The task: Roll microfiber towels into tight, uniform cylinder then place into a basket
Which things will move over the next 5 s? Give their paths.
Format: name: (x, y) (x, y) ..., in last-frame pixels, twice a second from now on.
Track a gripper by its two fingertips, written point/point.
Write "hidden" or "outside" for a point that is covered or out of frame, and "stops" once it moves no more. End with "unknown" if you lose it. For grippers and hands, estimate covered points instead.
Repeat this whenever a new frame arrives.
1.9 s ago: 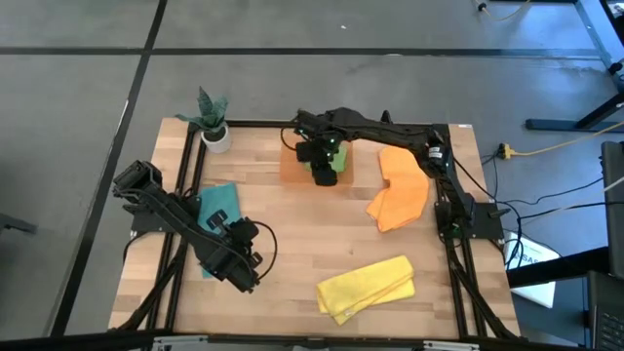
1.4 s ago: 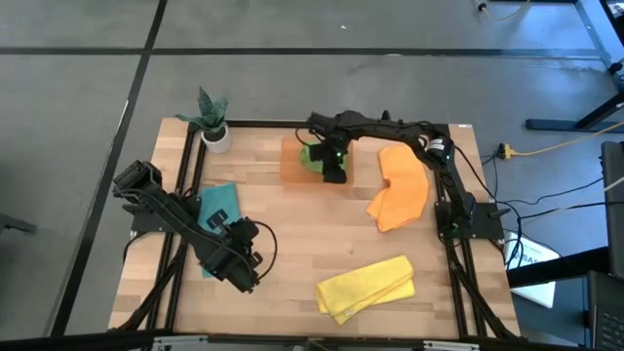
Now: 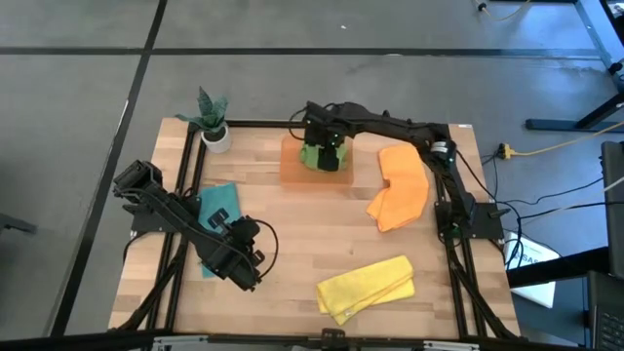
robot's left gripper: (245, 227)/(248, 231) (256, 234)/(259, 237) (290, 250)/(291, 255) (310, 271)/(309, 275) (323, 293)/(321, 297) (327, 299)/(325, 303) (326, 301)/(323, 304) (328, 297)/(325, 300) (328, 293)/(325, 296) (329, 289)/(327, 291) (329, 282)/(329, 282)
robot's right gripper: (323, 154)/(324, 145) (344, 161)/(346, 151) (354, 208)/(354, 197) (360, 235)/(360, 224) (362, 243)/(361, 231) (362, 243)/(361, 231) (358, 243)/(357, 232) (356, 248)/(355, 236) (358, 252)/(356, 241) stops

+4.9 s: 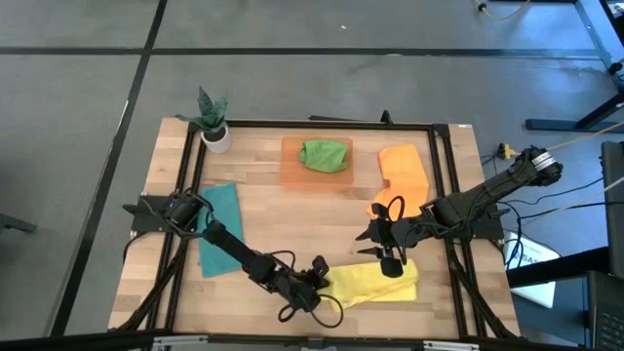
yellow towel: (368, 283) (359, 278) (351, 274) (347, 272) (344, 271) stops
robot's left gripper: (328, 285)/(328, 285) (322, 269)/(322, 269) (309, 260)/(309, 260) (306, 262)/(306, 262) (301, 260)/(301, 260) stops
robot's right gripper: (358, 252)/(356, 241) (358, 252)/(356, 241) (357, 265)/(355, 253) (362, 279)/(362, 269) (369, 287)/(369, 276) (383, 277)/(384, 267) (374, 278)/(375, 268) (373, 270)/(373, 268) stops

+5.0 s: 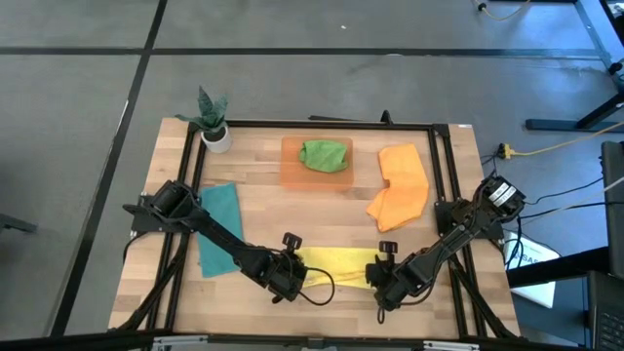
yellow towel: (341, 268) (340, 268) (338, 267) (336, 265) (334, 260) (337, 250) (339, 248) stops
robot's left gripper: (299, 260)/(299, 260) (299, 260)/(299, 260) (300, 259)/(299, 261) (293, 255)/(293, 259) (291, 263)/(291, 268) (290, 264)/(289, 269) (288, 267)/(288, 271) stops
robot's right gripper: (375, 272)/(375, 272) (371, 272)/(371, 271) (368, 266)/(368, 266) (362, 258)/(362, 258) (363, 237)/(363, 237) (365, 223)/(365, 223) (366, 211)/(367, 211) (363, 212)/(366, 209) (361, 208)/(367, 200) (348, 257)/(347, 246) (342, 256)/(340, 246)

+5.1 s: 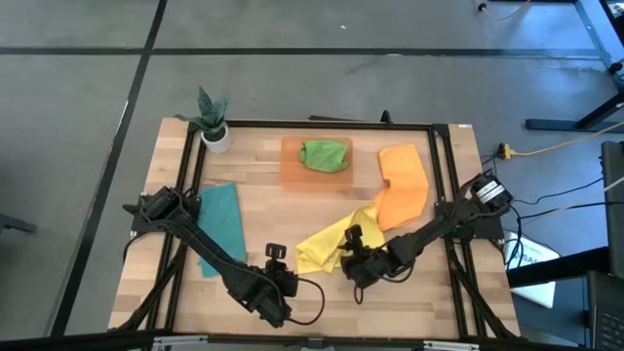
yellow towel: (341, 244) (339, 242) (337, 241) (335, 237) (333, 234) (332, 232) stops
robot's left gripper: (287, 269)/(286, 274) (287, 269)/(287, 274) (287, 269)/(287, 274) (287, 269)/(287, 274) (287, 269)/(287, 274) (287, 269)/(287, 274) (287, 269)/(287, 274) (287, 270)/(287, 274) (287, 270)/(287, 274) (283, 260)/(283, 264) (300, 227)/(300, 231)
robot's right gripper: (341, 256)/(339, 246) (330, 254)/(327, 245) (326, 248)/(324, 238) (324, 239)/(324, 238) (319, 218)/(319, 217) (317, 209)/(317, 208) (316, 207)/(317, 204) (314, 206)/(314, 203) (312, 206)/(314, 200) (336, 221)/(338, 212) (356, 240)/(358, 232)

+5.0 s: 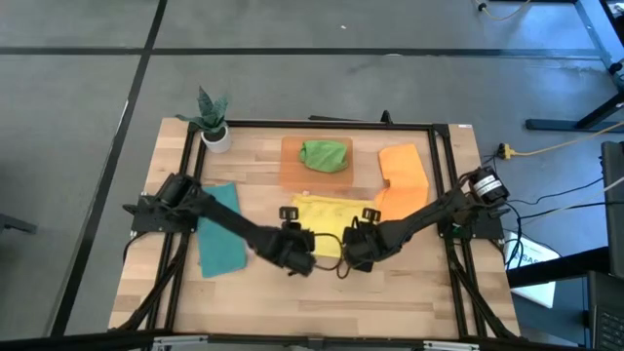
yellow towel: (331, 227) (330, 226) (325, 230) (318, 237) (316, 240) (316, 240) (314, 238) (311, 243) stops
robot's left gripper: (300, 227)/(300, 231) (300, 226)/(300, 229) (296, 243)/(295, 247) (304, 262)/(304, 266) (293, 249)/(293, 253) (281, 246)/(281, 250) (289, 261)/(288, 265) (288, 266)/(288, 270) (280, 275)/(278, 279) (279, 276)/(278, 280) (278, 277)/(275, 283)
robot's right gripper: (356, 240)/(358, 232) (357, 239)/(359, 231) (352, 222)/(355, 214) (343, 215)/(345, 207) (335, 239)/(336, 230) (338, 240)/(339, 232) (337, 224)/(338, 216) (332, 230)/(332, 221) (334, 271)/(332, 261) (331, 277)/(329, 267) (336, 285)/(332, 270)

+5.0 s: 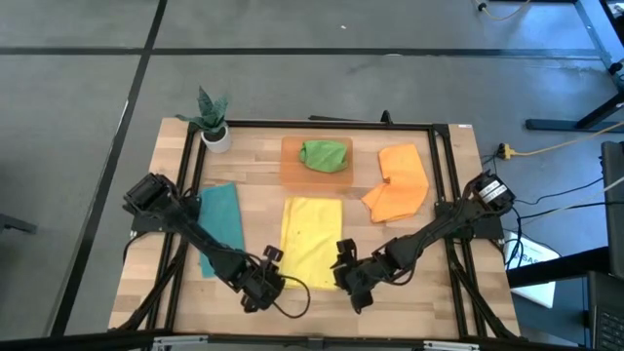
yellow towel: (311, 243) (311, 243) (311, 243) (310, 241) (307, 235) (305, 235) (301, 233) stops
robot's left gripper: (278, 277)/(275, 283) (278, 279)/(275, 285) (278, 279)/(275, 285) (278, 278)/(275, 284) (277, 278)/(274, 284) (278, 278)/(275, 284) (275, 281)/(272, 287) (266, 266)/(264, 273) (268, 259)/(267, 265) (271, 262)/(270, 268) (270, 263)/(269, 269)
robot's right gripper: (336, 285)/(332, 270) (341, 288)/(335, 275) (339, 286)/(333, 274) (336, 279)/(335, 277) (335, 267)/(335, 267) (317, 262)/(317, 262) (300, 255)/(300, 255) (298, 251)/(298, 251) (298, 251)/(298, 251) (291, 249)/(291, 249) (285, 252)/(285, 252)

